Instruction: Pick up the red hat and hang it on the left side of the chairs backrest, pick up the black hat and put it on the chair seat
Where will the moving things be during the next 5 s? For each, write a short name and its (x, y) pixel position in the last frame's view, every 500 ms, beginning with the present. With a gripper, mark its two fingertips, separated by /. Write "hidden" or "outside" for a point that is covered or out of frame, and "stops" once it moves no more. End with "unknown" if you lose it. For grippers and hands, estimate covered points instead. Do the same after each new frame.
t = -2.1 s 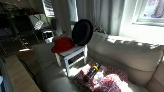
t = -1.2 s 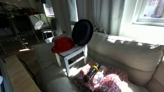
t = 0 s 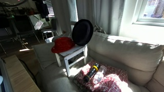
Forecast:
red hat: (63, 45) (63, 45) (63, 45) (63, 45) (63, 45) (62, 44) (59, 43) (56, 39) (54, 34) (56, 30) (59, 21)
gripper: (48, 22)/(44, 19) (54, 33)/(50, 29) (59, 39)/(55, 35) (60, 40)/(56, 35) (64, 43)/(62, 38) (64, 43)/(63, 40) (62, 42)/(62, 41) (55, 35)/(55, 35) (53, 31)/(53, 31) (55, 28)/(55, 28) (57, 18)/(57, 18)

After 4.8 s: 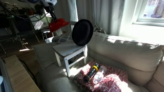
red hat: (58, 25) (62, 17) (69, 17) (67, 21) (69, 23) (70, 26) (71, 27) (70, 27) stops
gripper: (56, 22)/(56, 22) (59, 14)/(59, 14) (67, 13)/(66, 13) (65, 18)/(64, 18) (68, 23)/(68, 23) (69, 26)/(68, 25) (69, 22)/(68, 21) (70, 17)/(67, 16) (74, 20)/(69, 19) (74, 20)/(69, 19) (79, 23)/(73, 23)

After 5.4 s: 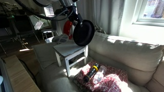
black hat: (84, 33) (84, 33) (83, 33) (82, 29) (75, 30) (69, 34) (65, 40) (68, 45) (70, 46) (72, 47) (72, 47)
gripper: (82, 27)/(75, 26) (80, 31)/(76, 30) (79, 32)/(78, 31) (81, 27)/(80, 27) (76, 21)/(75, 21) (68, 24)/(67, 24) (64, 31)/(63, 31) (66, 37)/(65, 37) (69, 39)/(69, 39) (72, 39)/(71, 38) (75, 32)/(71, 31)

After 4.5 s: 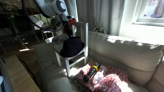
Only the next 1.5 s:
gripper: (72, 39)/(71, 38) (75, 32)/(72, 32) (75, 25)/(70, 24) (70, 15)/(63, 14)

